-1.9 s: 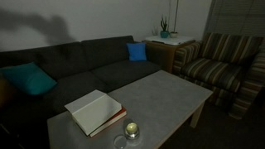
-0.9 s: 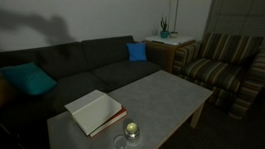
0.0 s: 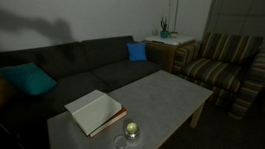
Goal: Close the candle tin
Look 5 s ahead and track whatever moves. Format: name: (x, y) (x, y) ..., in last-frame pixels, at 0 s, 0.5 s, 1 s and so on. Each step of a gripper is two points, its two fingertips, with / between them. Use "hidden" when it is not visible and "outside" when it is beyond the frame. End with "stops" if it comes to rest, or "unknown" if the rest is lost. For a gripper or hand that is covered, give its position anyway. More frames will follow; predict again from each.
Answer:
gripper: outside outside/(4, 5) (3, 17)/(2, 19) (56, 76)/(45, 65) (71, 88)/(59, 74) (85, 105)/(65, 91) (99, 136)/(78, 119) (101, 135)/(80, 118) (99, 135)/(80, 120) (99, 147)/(84, 132) (101, 147)/(86, 133)

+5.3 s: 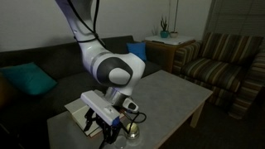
gripper: (102, 147)/(87, 131) (107, 147)/(96, 132) outside/(95, 139) outside/(96, 138) outside/(98, 139) outside/(106, 144) outside/(113, 139) outside/(114, 139) outside/(115, 138) (132, 144)/(119, 135) (131, 144)/(120, 134)

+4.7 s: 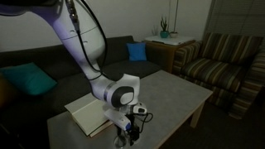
gripper: (132, 143)/(120, 135) (130, 145)/(120, 135) outside/(120, 138) outside/(119, 137) outside/(119, 137) outside/(118, 137) outside/(116, 137) outside/(118, 139) outside/(119, 141) (125, 146)/(117, 139) (123, 147)/(115, 140)

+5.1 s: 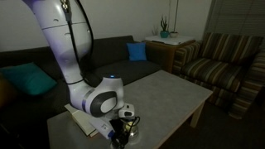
round clear lid: (117, 144) (119, 141) (124, 133) (129, 130) (131, 129) stops
gripper: (122, 147)/(114, 141) (125, 144)/(116, 138) (130, 134)/(122, 130) (134, 129)/(126, 124) (137, 130)/(128, 125) (136, 129)/(127, 124) (136, 129)/(127, 124) (137, 126)/(128, 121) (137, 125)/(127, 119) (137, 126)/(128, 120) (140, 124)/(131, 117)

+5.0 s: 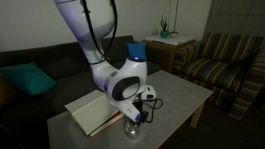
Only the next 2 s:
gripper: (140, 124)/(131, 117) (139, 125)/(130, 119) (139, 128)/(130, 121) (140, 129)/(128, 121) (138, 126)/(126, 119)

